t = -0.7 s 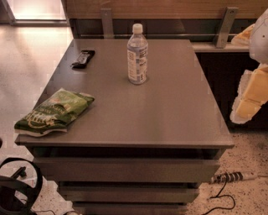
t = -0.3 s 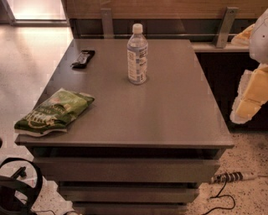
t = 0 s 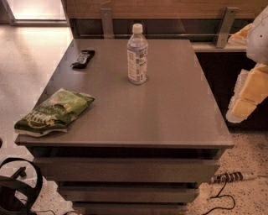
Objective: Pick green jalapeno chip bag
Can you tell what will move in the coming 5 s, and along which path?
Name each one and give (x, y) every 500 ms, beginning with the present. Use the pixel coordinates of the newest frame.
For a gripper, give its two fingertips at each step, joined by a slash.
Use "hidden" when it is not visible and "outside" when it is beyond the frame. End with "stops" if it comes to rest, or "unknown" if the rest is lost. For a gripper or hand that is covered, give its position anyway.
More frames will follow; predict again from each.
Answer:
green jalapeno chip bag: (54, 113) (54, 113) (54, 113) (54, 113) (54, 113) (54, 113) (54, 113) (54, 113) (54, 109) (52, 105) (47, 109)
robot gripper with yellow fingers: (232, 119)/(229, 41) (203, 127)/(203, 49) (167, 129)/(169, 54) (127, 129)/(131, 58) (106, 129)/(110, 59) (93, 129)/(96, 60) (80, 129)/(83, 60) (69, 122)/(72, 61) (59, 121)/(61, 71) (54, 123)/(54, 83) (52, 124)/(49, 93)

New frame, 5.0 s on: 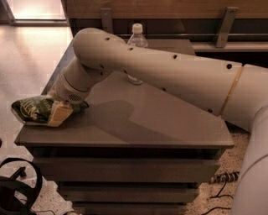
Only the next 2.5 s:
green jalapeno chip bag: (47, 109) (47, 107) (46, 105) (44, 96) (46, 86) (48, 80)
robot gripper with yellow fingers: (52, 124)/(49, 93) (48, 119)/(48, 95) (47, 115)/(46, 93) (48, 107)/(47, 84) (51, 97)/(50, 74) (54, 91)/(52, 67)

